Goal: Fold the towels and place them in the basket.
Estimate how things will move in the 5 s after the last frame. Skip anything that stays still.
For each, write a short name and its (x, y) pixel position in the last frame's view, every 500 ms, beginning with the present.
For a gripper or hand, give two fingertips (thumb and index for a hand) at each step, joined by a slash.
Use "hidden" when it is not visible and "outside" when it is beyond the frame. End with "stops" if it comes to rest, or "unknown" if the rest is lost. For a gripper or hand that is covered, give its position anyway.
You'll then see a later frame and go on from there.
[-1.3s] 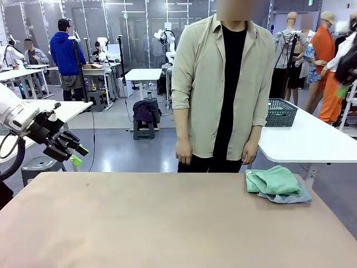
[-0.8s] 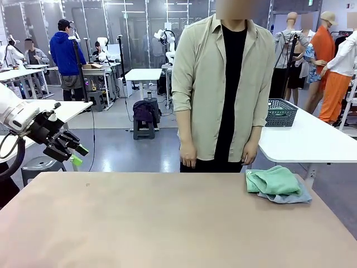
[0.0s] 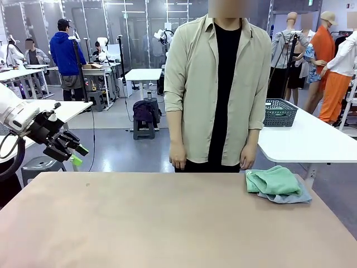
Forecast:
green towel: (273, 180) (273, 180) (273, 180) (268, 164) (255, 128) (252, 108) (270, 102) (276, 105) (276, 109) stops
gray-blue towel: (282, 188) (282, 188) (282, 188) (275, 169) (261, 130) (256, 109) (270, 105) (276, 110) (276, 114) stops
hand on the left: (185, 164)/(182, 170) (185, 164)/(182, 170) (180, 156)/(177, 162) (183, 153)/(181, 159) (210, 140)/(210, 150) (254, 115)/(254, 126) (275, 104)/(278, 109) (283, 103)/(283, 107) (285, 104)/(282, 109) (276, 105)/(273, 111) (249, 129)/(245, 134)
hand on the right: (241, 166)/(243, 170) (246, 162)/(248, 166) (295, 166)/(306, 178) (274, 159)/(287, 161) (257, 115)/(263, 119) (252, 95)/(255, 98) (266, 92)/(269, 97) (272, 92)/(275, 92) (267, 91)/(270, 86) (256, 91)/(260, 87) outside
robot's left gripper: (81, 164)/(87, 154) (81, 164)/(87, 154) (81, 164)/(87, 154) (81, 164)/(87, 154) (41, 110)/(51, 113) (23, 64)/(31, 84) (20, 64)/(25, 87) (16, 66)/(22, 89) outside outside outside
robot's right gripper: outside outside outside outside outside outside outside (356, 101)/outside outside outside outside

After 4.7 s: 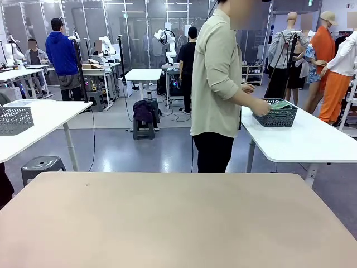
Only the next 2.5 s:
hand on the left: (270, 107)/(267, 113) (236, 144)/(231, 148) (226, 149)/(221, 153) (231, 133)/(227, 137) (213, 142)/(207, 146) (224, 137)/(219, 141)

